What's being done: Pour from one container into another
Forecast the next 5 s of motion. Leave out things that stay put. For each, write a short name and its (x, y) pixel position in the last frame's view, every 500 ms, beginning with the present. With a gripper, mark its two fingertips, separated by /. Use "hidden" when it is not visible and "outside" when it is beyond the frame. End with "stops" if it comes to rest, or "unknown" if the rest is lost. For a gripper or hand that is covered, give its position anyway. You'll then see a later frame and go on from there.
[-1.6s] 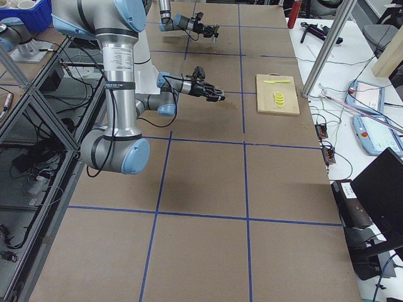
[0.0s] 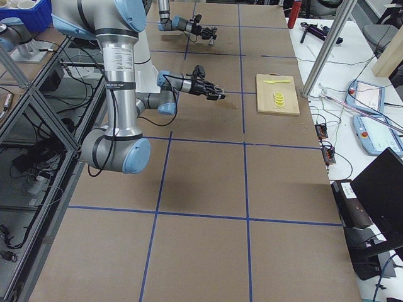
small clear glass cup: (220, 94) (220, 94) (220, 94) (220, 94) (220, 94) (220, 94) (220, 94) (220, 95) (221, 99) (221, 102) (219, 118)
robot's left gripper: (216, 37)/(216, 39) (216, 38)/(215, 40) (215, 39)/(215, 40) (215, 39)/(214, 41) (215, 38)/(213, 43) (212, 34)/(208, 40) (206, 32)/(200, 37) (202, 27)/(195, 32) (215, 26)/(210, 31) (241, 15)/(236, 21) (248, 1)/(245, 7)
robot's right gripper: (223, 92)/(225, 97) (223, 92)/(225, 97) (223, 92)/(225, 97) (223, 92)/(225, 97) (223, 92)/(225, 97) (223, 92)/(225, 97) (223, 92)/(225, 97) (223, 93)/(225, 98) (224, 98)/(225, 103) (224, 101)/(225, 107) (223, 117)/(224, 123)

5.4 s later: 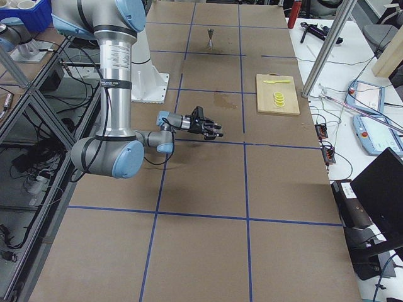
small clear glass cup: (218, 131) (215, 137) (213, 142) (211, 142) (208, 142) stops
robot's right gripper: (222, 129)/(223, 136) (220, 137)/(221, 144) (216, 139)/(217, 146) (214, 139)/(214, 146) (212, 139)/(213, 146) (211, 138)/(212, 148) (211, 137)/(212, 148) (211, 137)/(212, 148) (208, 136)/(210, 149) (203, 134)/(206, 147) (192, 136)/(196, 150)

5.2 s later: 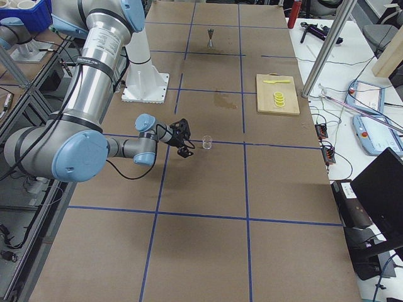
robot's left gripper: outside/(237, 3) outside/(235, 5) (234, 1)/(232, 6) (229, 4)/(227, 9) (228, 5)/(226, 10) (223, 7)/(221, 11) (223, 5)/(220, 9) outside/(220, 5) outside stops
robot's right gripper: (189, 140)/(193, 154) (197, 149)/(201, 165) (205, 162)/(209, 179) (209, 179)/(215, 197) (206, 190)/(211, 210) (204, 191)/(209, 212) (205, 188)/(209, 209) (207, 186)/(211, 207) (209, 183)/(214, 204) stops

